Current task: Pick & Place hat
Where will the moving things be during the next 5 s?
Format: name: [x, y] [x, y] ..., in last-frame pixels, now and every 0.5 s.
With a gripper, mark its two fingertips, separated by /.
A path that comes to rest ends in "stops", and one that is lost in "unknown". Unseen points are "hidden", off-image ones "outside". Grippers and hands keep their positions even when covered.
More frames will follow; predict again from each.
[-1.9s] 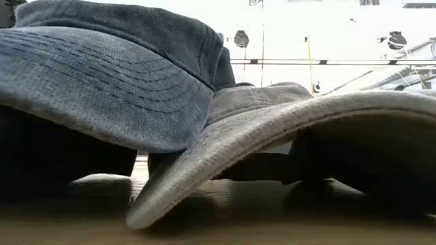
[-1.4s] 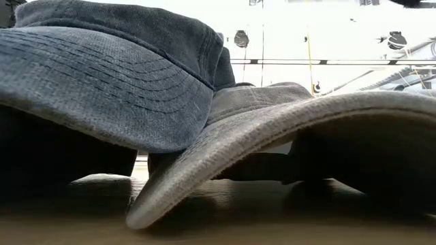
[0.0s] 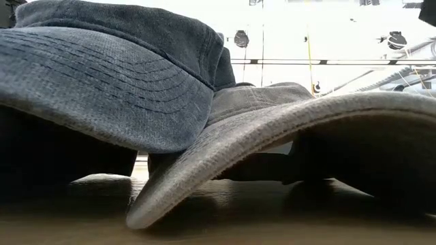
dark slate visor: hidden hidden [433, 12] [400, 13] [325, 16] [277, 17] [256, 17] [247, 15] [255, 12] [262, 7] [258, 3]
left gripper: outside outside outside outside outside outside outside [103, 20]/[95, 25] [189, 9]/[189, 18] [201, 8]/[211, 12] [199, 10]/[211, 12]

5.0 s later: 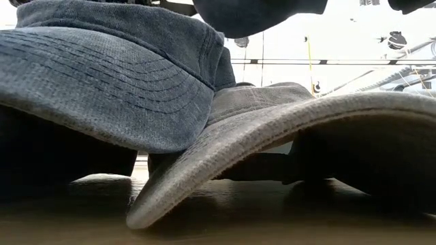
dark slate visor: [258, 3] [244, 3] [235, 3] [228, 5] [232, 5] [191, 20] hidden hidden hidden hidden hidden
left gripper: [199, 10]/[211, 12] [198, 14]/[208, 14] [198, 14]/[201, 14] [194, 15]/[198, 15] [191, 15]/[194, 15] [150, 27]/[153, 27] [127, 50]/[131, 50] [104, 73]/[108, 73] [97, 88]/[101, 88] [99, 95]/[103, 95] [101, 101]/[105, 101]

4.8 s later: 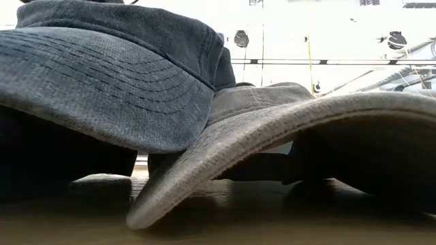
left gripper: [99, 99]/[103, 99] [104, 105]/[108, 105] [109, 111]/[113, 111] [113, 116]/[117, 116] [117, 116]/[121, 116] [121, 117]/[125, 117] [125, 111]/[129, 111] [128, 99]/[132, 99] [126, 102]/[130, 102] [126, 112]/[130, 112] [126, 120]/[130, 120]

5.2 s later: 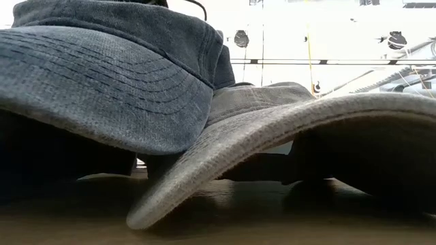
left gripper: [126, 122]/[130, 122] [119, 126]/[123, 126] [117, 126]/[131, 126] [110, 122]/[134, 122] [100, 110]/[129, 110] [90, 95]/[124, 95] [97, 73]/[131, 73] outside outside outside outside

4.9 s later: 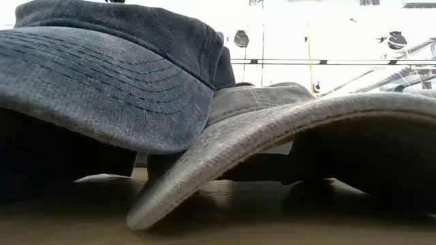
right gripper: outside outside [369, 118]/[411, 115] [405, 88]/[433, 71] outside outside outside outside outside outside outside

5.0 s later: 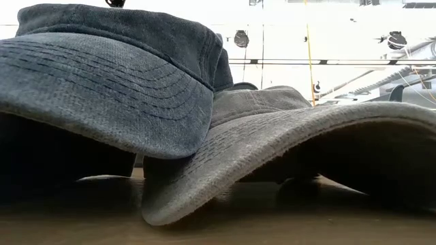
black visor: hidden hidden hidden [433, 109] [349, 59] [266, 8] [261, 7] [256, 6] [240, 22] [244, 20] [247, 14]
left gripper: outside outside outside outside outside outside outside [183, 12]/[181, 5] [198, 15]/[167, 5] [199, 16]/[170, 7] [198, 17]/[174, 8]
right gripper: outside outside outside outside outside outside outside outside [279, 14]/[281, 8] [278, 11]/[279, 5] [279, 4]/[281, 0]

